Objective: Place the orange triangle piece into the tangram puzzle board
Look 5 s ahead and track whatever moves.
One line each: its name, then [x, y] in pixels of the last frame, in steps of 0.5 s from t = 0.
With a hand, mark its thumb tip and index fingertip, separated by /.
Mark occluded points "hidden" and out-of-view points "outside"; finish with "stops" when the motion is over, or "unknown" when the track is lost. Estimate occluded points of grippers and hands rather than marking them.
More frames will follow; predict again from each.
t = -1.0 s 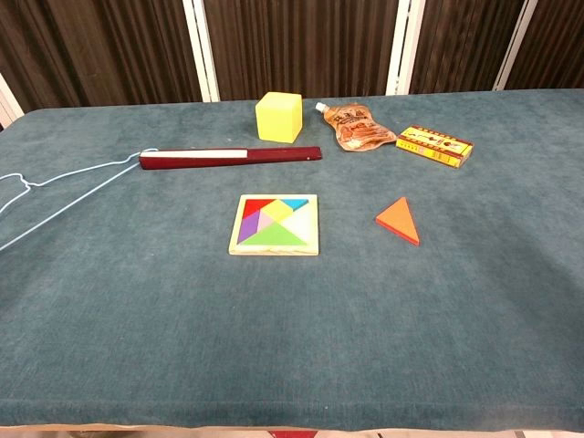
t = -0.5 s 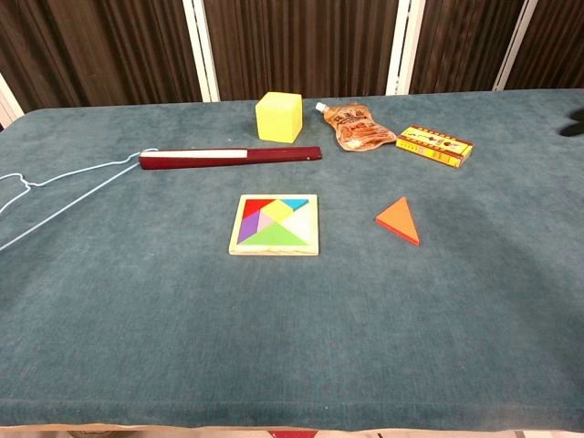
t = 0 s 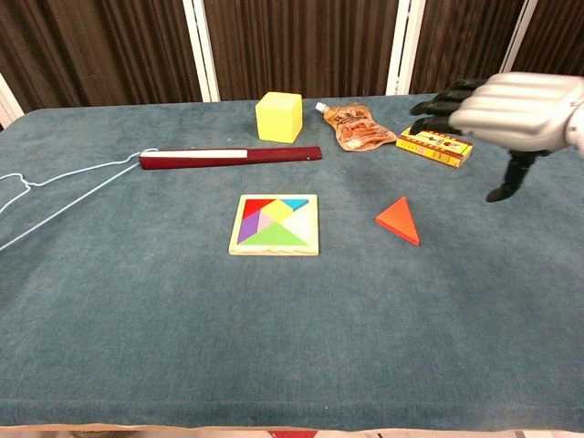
orange triangle piece: [400, 220] [400, 220] [400, 220] [399, 220] [388, 213] [363, 195] [323, 193] [300, 203] [297, 212] [297, 217] [297, 219]
five-fingered robot hand: [489, 198]/[412, 131] [441, 226]/[387, 187] [419, 231]/[374, 199] [418, 231]/[379, 205] [406, 224]/[371, 202] [379, 205]/[345, 183] [339, 202]/[307, 180] [315, 211]/[285, 190] [311, 218]/[281, 197] stops

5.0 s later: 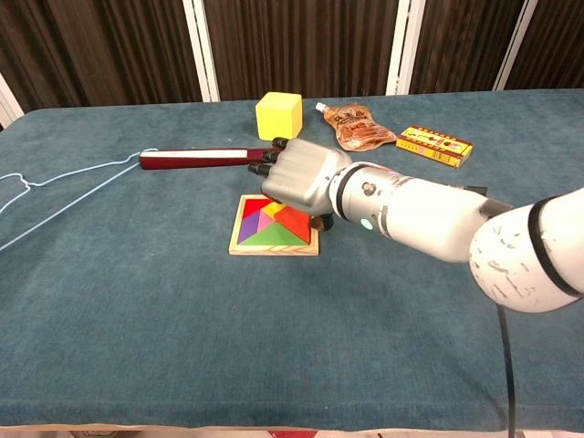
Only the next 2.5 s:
five-fingered robot hand: [311, 223]/[280, 202] [325, 197]/[295, 176] [318, 203]/[299, 190] [314, 210]/[296, 198] [312, 213]/[293, 201] [362, 197]/[317, 137]

